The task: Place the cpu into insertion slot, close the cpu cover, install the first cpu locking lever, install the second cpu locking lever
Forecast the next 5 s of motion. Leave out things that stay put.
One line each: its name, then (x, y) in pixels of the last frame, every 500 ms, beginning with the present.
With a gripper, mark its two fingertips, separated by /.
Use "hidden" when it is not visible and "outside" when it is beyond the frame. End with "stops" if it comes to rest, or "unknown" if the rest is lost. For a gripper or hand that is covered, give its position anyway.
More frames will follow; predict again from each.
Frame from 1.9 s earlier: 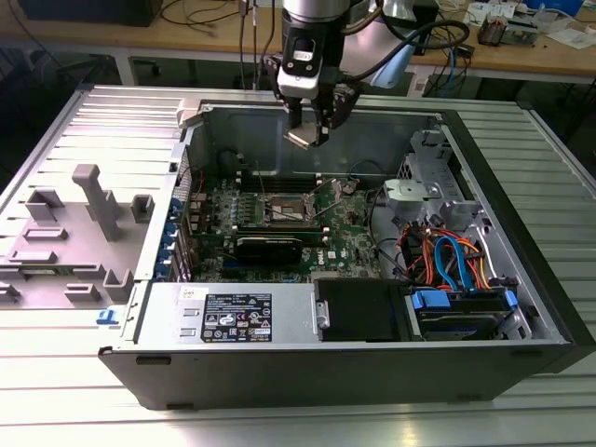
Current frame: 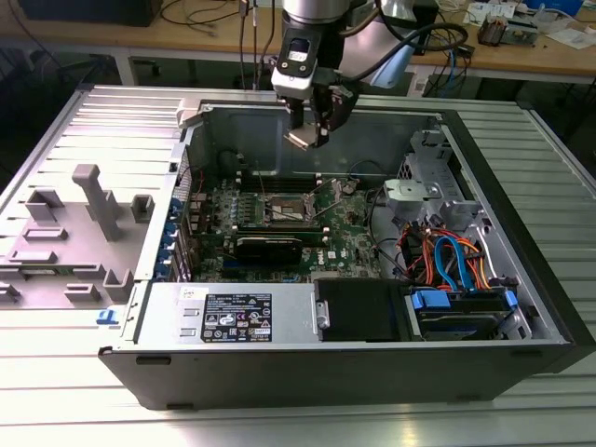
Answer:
gripper: (319, 144)/(298, 130) (318, 145)/(298, 130) (314, 145)/(295, 131) (314, 145)/(295, 131) (314, 147)/(296, 131) (313, 148)/(298, 131) (313, 149)/(299, 132) (312, 150)/(300, 132) (311, 151)/(302, 133) (310, 152)/(303, 134) (301, 154)/(297, 135)

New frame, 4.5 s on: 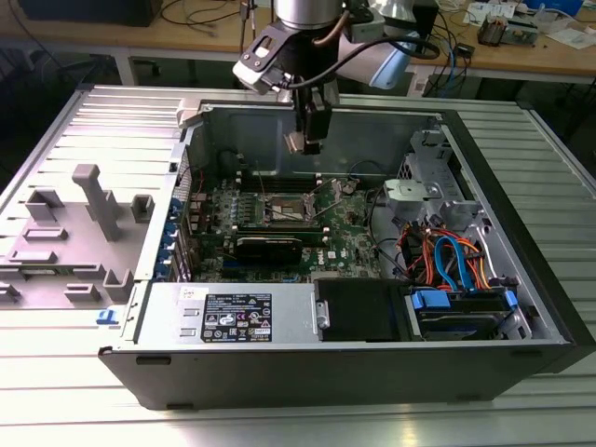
silver CPU chip: (304, 142) (300, 143) (297, 144) (298, 148) (298, 152) (299, 156) (299, 159) (299, 161) stops
gripper: (310, 152)/(303, 134) (301, 154)/(297, 135) (299, 156)/(298, 137) (300, 160)/(300, 141) (302, 163)/(302, 144) (302, 167)/(301, 148) (302, 169)/(301, 150) (301, 171)/(301, 153) stops

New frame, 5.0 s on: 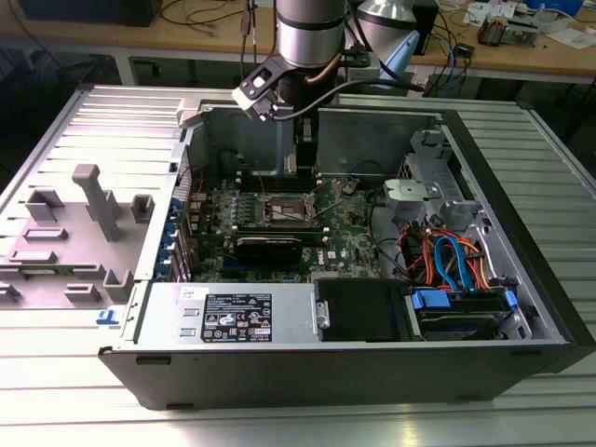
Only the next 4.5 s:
silver CPU chip: (301, 165) (300, 167) (300, 169) (299, 172) (294, 177) (292, 181) (292, 185) (292, 188) stops
gripper: (303, 175)/(303, 157) (303, 177)/(302, 158) (303, 181)/(302, 162) (302, 184)/(301, 165) (298, 187)/(297, 168) (295, 192)/(294, 173) (295, 197)/(293, 178) (294, 201)/(293, 182) stops

